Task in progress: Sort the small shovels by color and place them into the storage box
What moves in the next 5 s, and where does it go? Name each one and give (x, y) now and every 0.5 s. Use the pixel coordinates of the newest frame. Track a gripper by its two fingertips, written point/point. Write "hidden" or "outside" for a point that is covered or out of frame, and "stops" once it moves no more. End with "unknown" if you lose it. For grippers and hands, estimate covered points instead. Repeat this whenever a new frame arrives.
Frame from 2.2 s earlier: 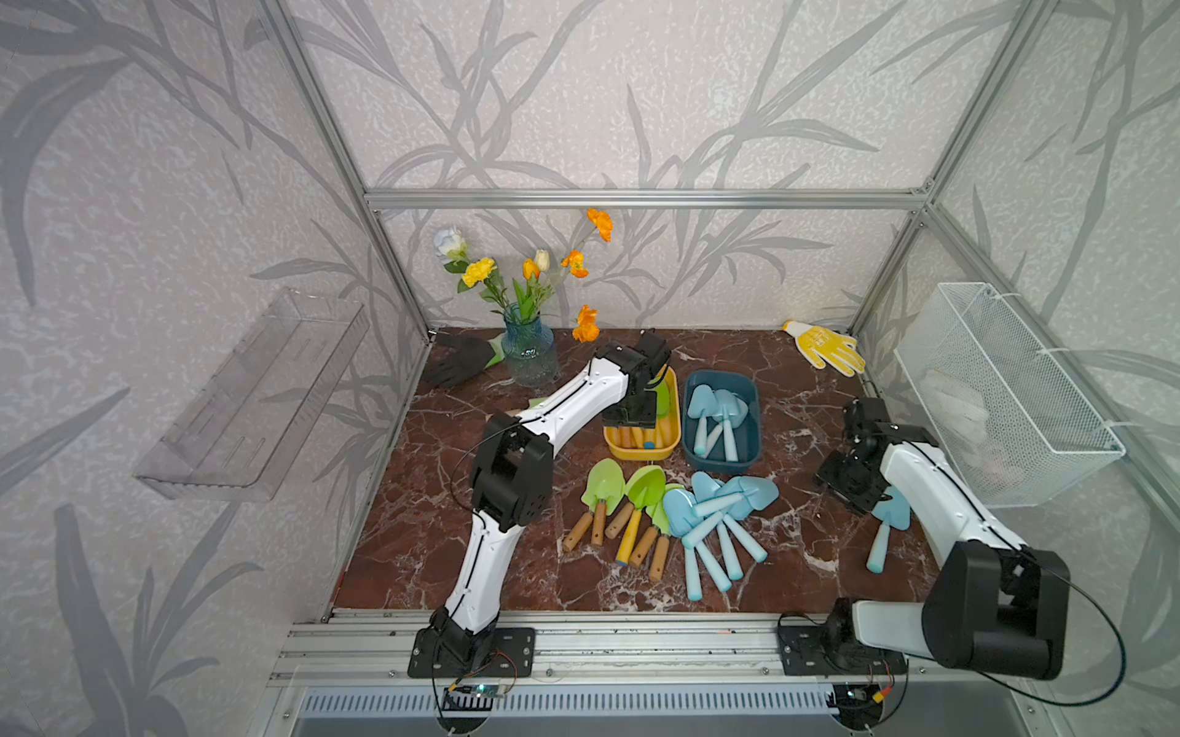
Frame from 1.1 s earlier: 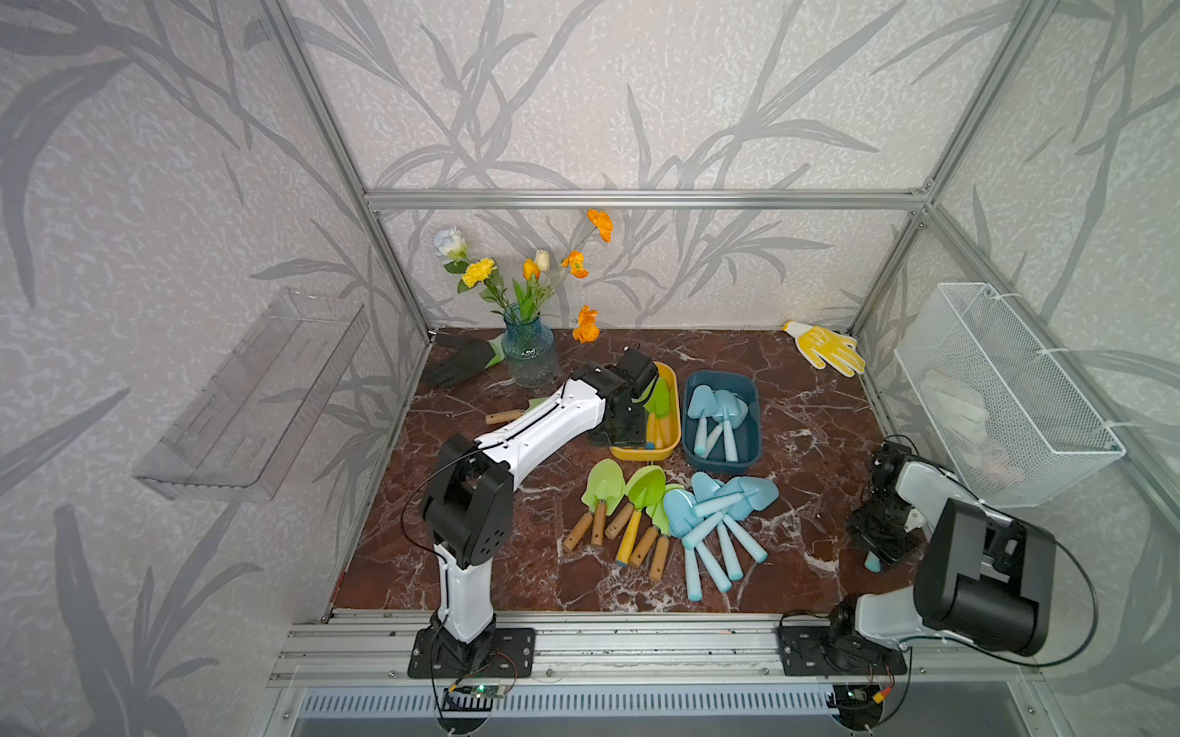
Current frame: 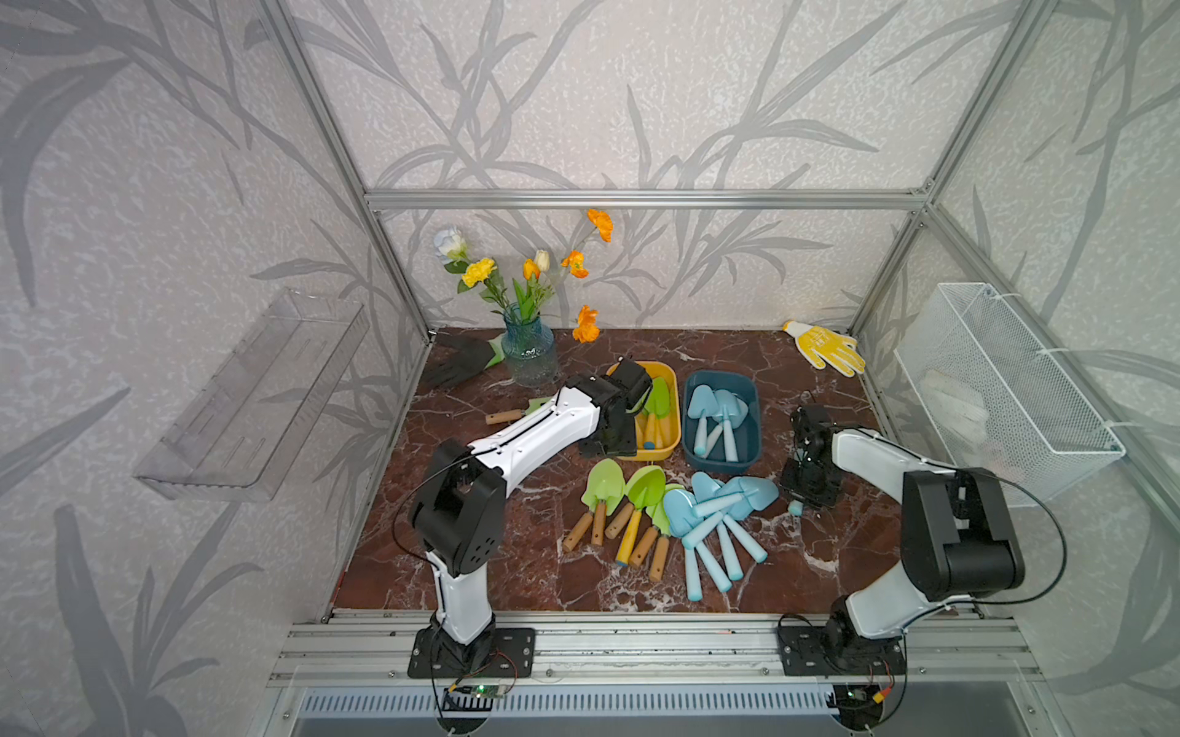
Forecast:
light blue shovel: (802, 474) (765, 407) (749, 414) (732, 420) stops
green shovel with wooden handle: (603, 499) (603, 499) (603, 499) (603, 499) (603, 499) (603, 499) (602, 499) (592, 488) (616, 424) (625, 408) (630, 414)
robot's left gripper: (598, 451)/(625, 450) (593, 455)/(621, 453) (571, 477)/(600, 476) (554, 497)/(587, 496) (565, 510)/(599, 509) (584, 513)/(607, 512) (598, 507)/(608, 507) (585, 494)/(594, 494) (613, 427)/(621, 428) (621, 410)/(628, 411) (619, 414)/(636, 415)
robot's right gripper: (790, 500)/(801, 505) (762, 432)/(773, 434) (721, 446)/(731, 447) (711, 447)/(731, 449) (739, 428)/(762, 430) (742, 445)/(764, 447) (743, 453)/(766, 455) (742, 451)/(765, 453) (741, 448)/(763, 451) (755, 452)/(778, 455) (758, 454)/(781, 458)

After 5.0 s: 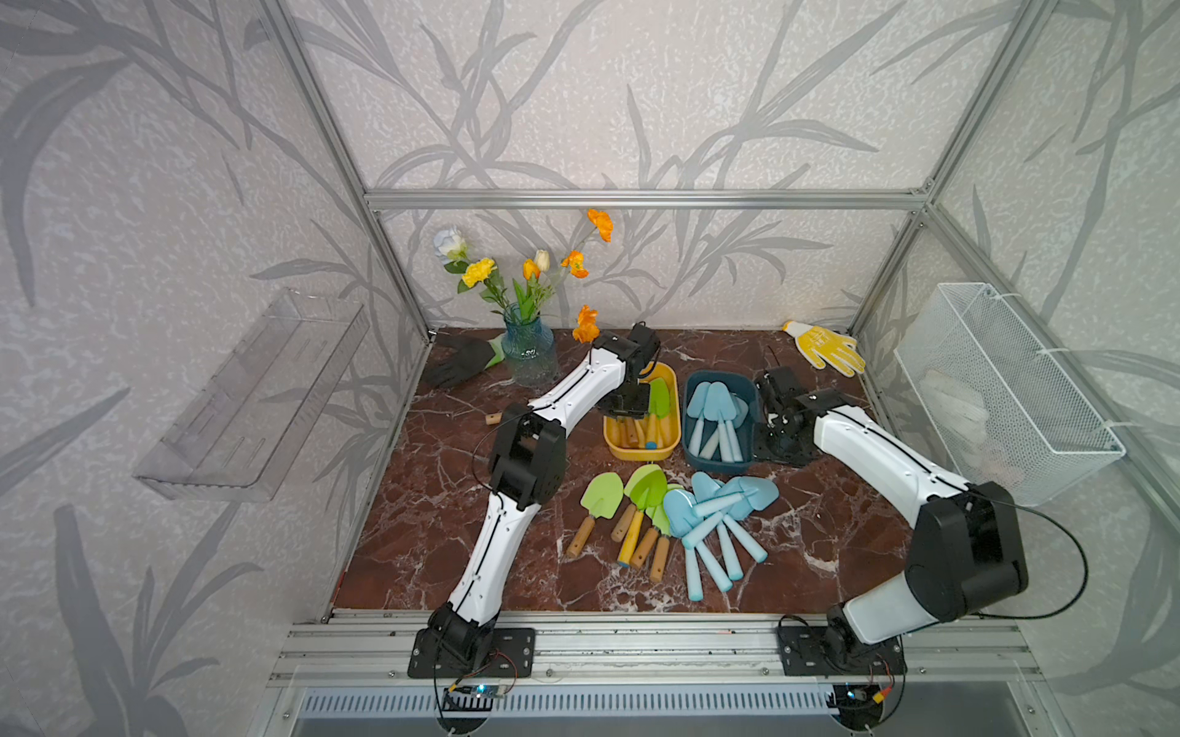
light blue shovel: (739, 497) (739, 497) (739, 497) (739, 497) (749, 504) (759, 483) (744, 418) (713, 418) stops
light blue shovel: (723, 512) (723, 512) (723, 512) (723, 514) (736, 528) (749, 538) stops
light blue shovel: (726, 514) (726, 514) (726, 514) (726, 514) (740, 527) (749, 534) stops
light blue shovel: (719, 525) (719, 525) (719, 525) (719, 525) (737, 539) (747, 545) stops
robot's left gripper: (618, 414)/(636, 416) (600, 418)/(623, 417) (595, 464)/(618, 461) (594, 460)/(617, 457) (594, 458)/(617, 455) (594, 458)/(617, 455) (590, 463)/(614, 460) (571, 468)/(595, 464) (566, 468)/(591, 464) (559, 472)/(592, 468) (561, 528)/(595, 527)
robot's right gripper: (758, 454)/(781, 458) (757, 469)/(780, 474) (727, 502)/(749, 506) (715, 498)/(736, 508) (733, 519)/(746, 526) (768, 507)/(779, 513) (728, 419)/(738, 421) (697, 423)/(707, 424) (703, 429)/(712, 430) (701, 433)/(721, 434) (722, 430)/(744, 431)

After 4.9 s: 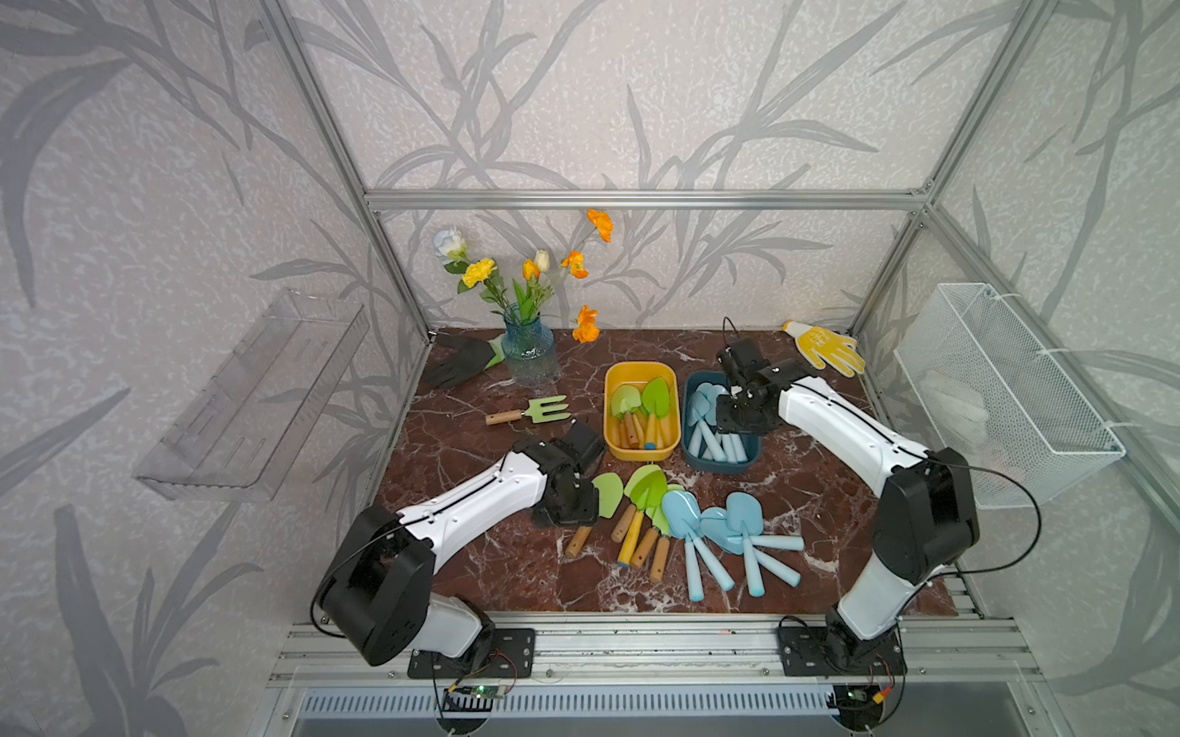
light blue shovel: (749, 538) (749, 538) (749, 538) (749, 538) (749, 538) (749, 538) (749, 538) (749, 538) (753, 546) (771, 532) (766, 457)
green shovel with wooden handle: (596, 510) (611, 478) (627, 446) (645, 415) (650, 409) stops
robot's left gripper: (557, 522)/(591, 520) (569, 545)/(590, 544) (561, 529)/(569, 529) (633, 438)/(640, 438) (652, 428)/(659, 428) (648, 433)/(670, 430) (623, 450)/(648, 446) (606, 479)/(631, 474) (605, 477)/(630, 472) stops
robot's right gripper: (722, 424)/(743, 426) (725, 442)/(746, 443) (726, 443)/(748, 445) (745, 440)/(767, 443) (771, 451)/(793, 456) (776, 457)/(799, 462) (759, 494)/(781, 498) (747, 549)/(770, 550) (751, 572)/(764, 573) (767, 561)/(777, 562) (770, 482)/(780, 484)

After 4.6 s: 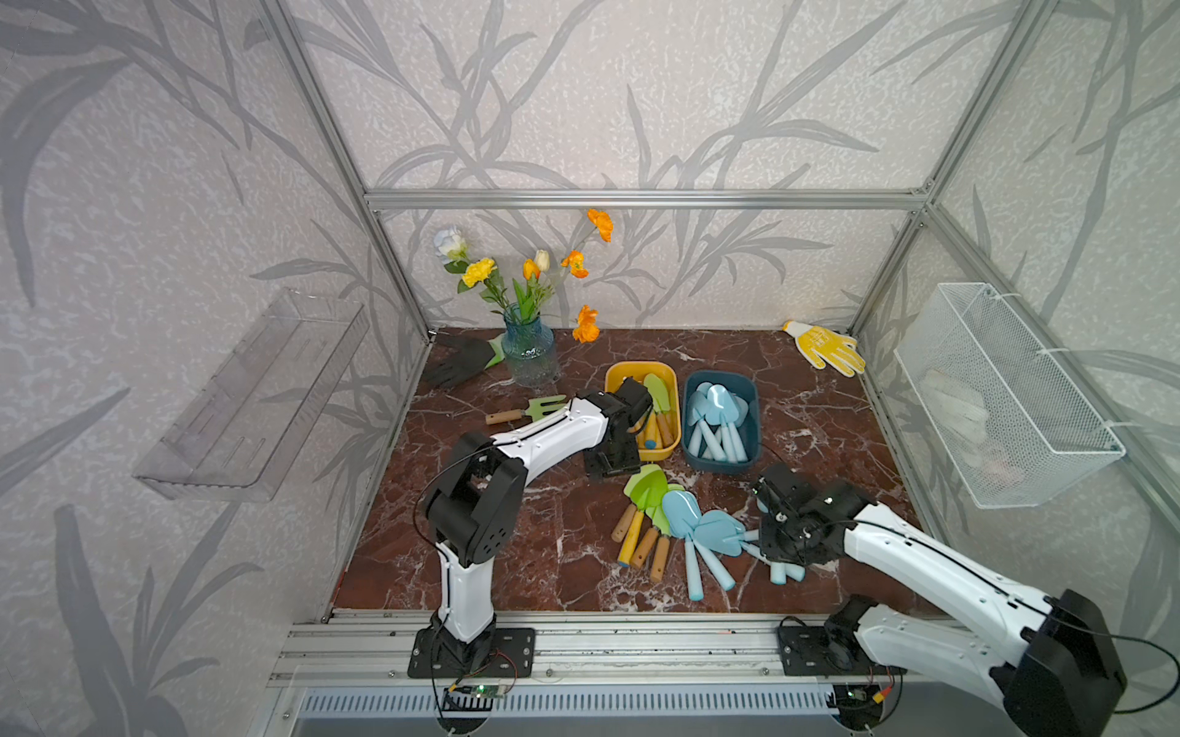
light blue shovel: (774, 529) (763, 439) (736, 425) stops
green shovel with wooden handle: (634, 501) (634, 501) (634, 501) (634, 501) (634, 501) (634, 501) (630, 498) (620, 490) (620, 457) (632, 412) (646, 392)
robot's left gripper: (603, 477)/(628, 472) (595, 472)/(620, 467) (571, 474)/(597, 468) (565, 479)/(593, 472) (570, 492)/(602, 486) (599, 515)/(629, 517) (602, 526)/(628, 527) (603, 532)/(612, 533) (578, 527)/(588, 528) (627, 431)/(636, 432) (632, 415)/(640, 415)
robot's right gripper: (772, 550)/(783, 551) (761, 463)/(771, 465) (723, 436)/(731, 437) (723, 447)/(741, 448) (738, 430)/(759, 431) (742, 447)/(763, 449) (744, 453)/(765, 455) (744, 457)/(765, 460) (744, 459)/(765, 462) (749, 459)/(770, 462) (762, 467)/(784, 470)

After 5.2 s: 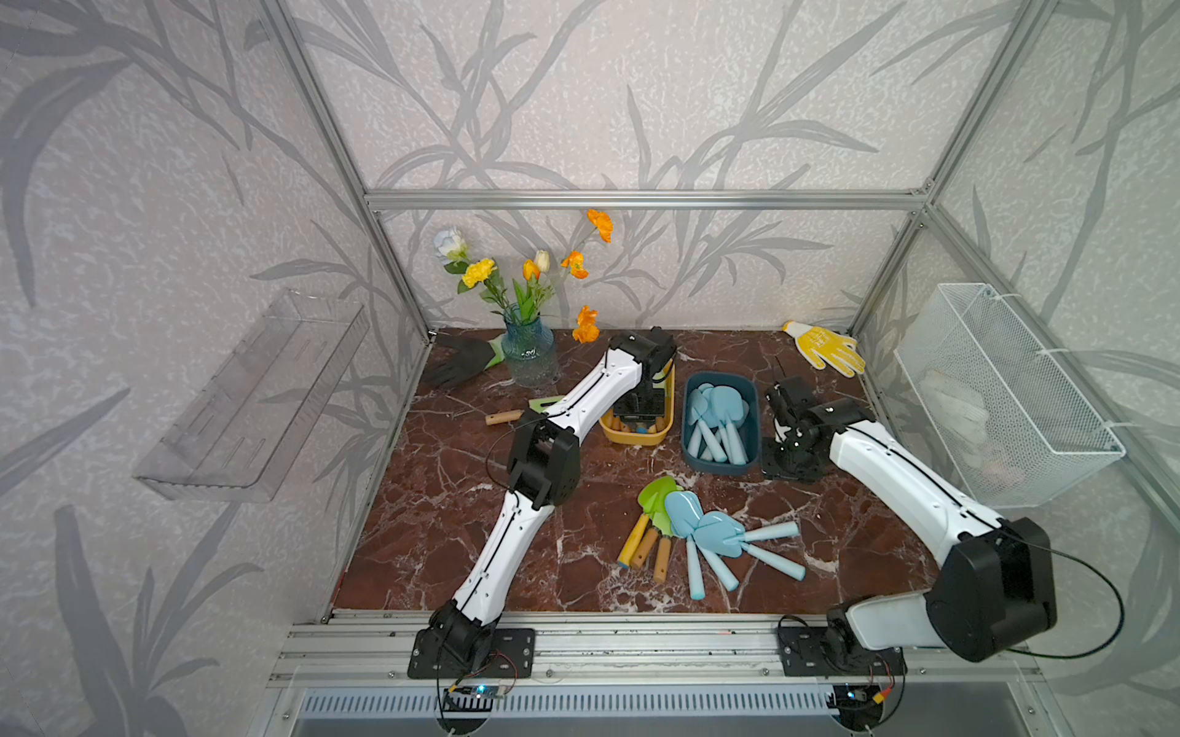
light blue shovel: (701, 536) (701, 536) (701, 536) (701, 536) (695, 524) (692, 492) (709, 458) (725, 425) stops
robot's left gripper: (638, 425)/(646, 425) (634, 429)/(660, 428) (601, 468)/(630, 464) (600, 471)/(628, 466) (596, 471)/(625, 466) (591, 473)/(620, 468) (581, 493)/(611, 490) (587, 509)/(617, 511) (589, 517)/(623, 521) (611, 527)/(645, 534) (629, 531)/(637, 533)
robot's right gripper: (763, 471)/(785, 474) (766, 481)/(789, 484) (732, 533)/(753, 531) (713, 582)/(732, 575) (711, 583)/(722, 579) (688, 520)/(698, 516) (712, 442)/(721, 443) (721, 457)/(731, 459) (728, 460)/(748, 463) (746, 455)/(766, 458) (749, 462)/(770, 466)

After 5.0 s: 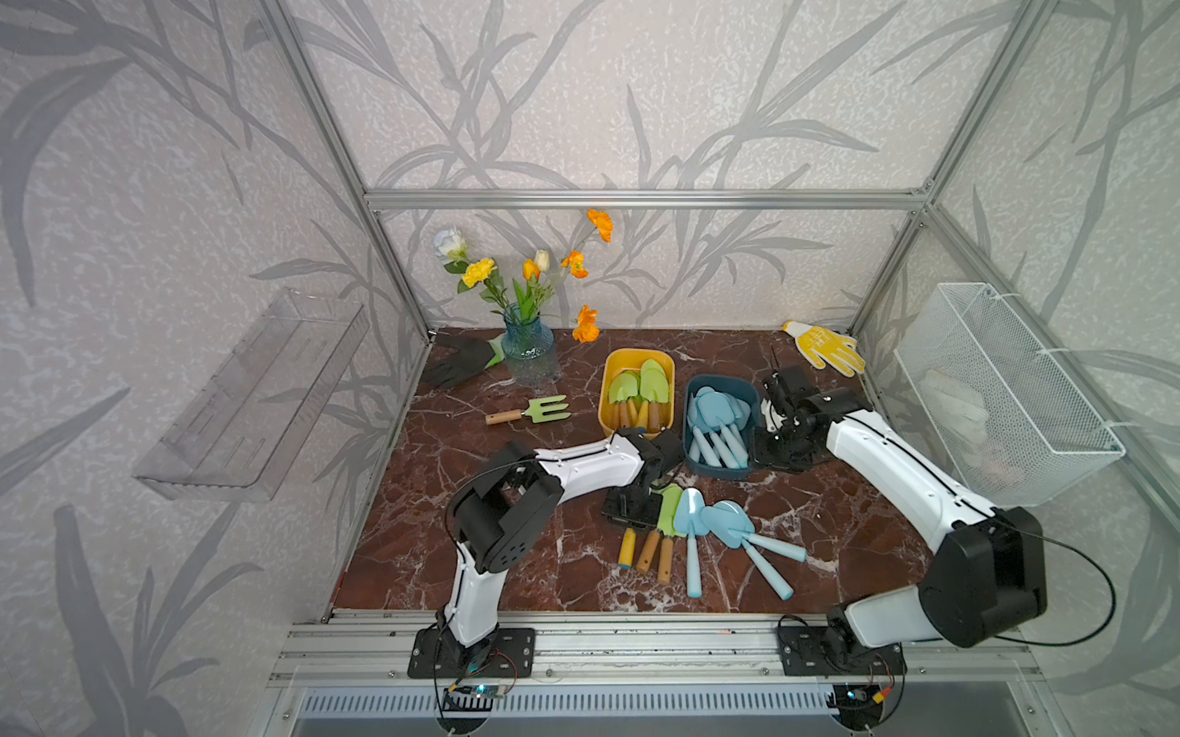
light blue shovel: (691, 540) (691, 540) (691, 540) (691, 540) (691, 540) (691, 540) (691, 540) (691, 540) (689, 543) (700, 523) (722, 453)
green shovel with wooden handle: (629, 402) (629, 402) (629, 402) (629, 402) (629, 406) (633, 431) stops
green shovel with wooden handle: (655, 394) (655, 394) (655, 394) (655, 394) (655, 400) (659, 424) stops
green shovel with wooden handle: (649, 394) (649, 394) (649, 394) (649, 394) (651, 400) (655, 422) stops
green shovel with yellow handle: (632, 518) (631, 499) (642, 396) (635, 384) (634, 399) (639, 427) stops
yellow storage box: (636, 396) (636, 396) (636, 396) (636, 396) (636, 401) (642, 424) stops
robot's left gripper: (629, 531)/(637, 533) (627, 508)/(634, 510) (641, 406)/(648, 407) (632, 391)/(639, 391) (633, 414)/(640, 414) (640, 443)/(647, 444) (638, 426)/(661, 428) (604, 437)/(630, 435) (592, 445)/(618, 443) (592, 446)/(618, 443) (589, 455)/(615, 453)
robot's right gripper: (749, 462)/(770, 466) (748, 464)/(768, 468) (749, 464)/(770, 468) (760, 480)/(781, 484) (762, 482)/(783, 487) (763, 487)/(784, 491) (747, 495)/(770, 498) (687, 557)/(707, 549) (686, 570)/(697, 565) (704, 574)/(713, 571) (725, 447)/(734, 446)

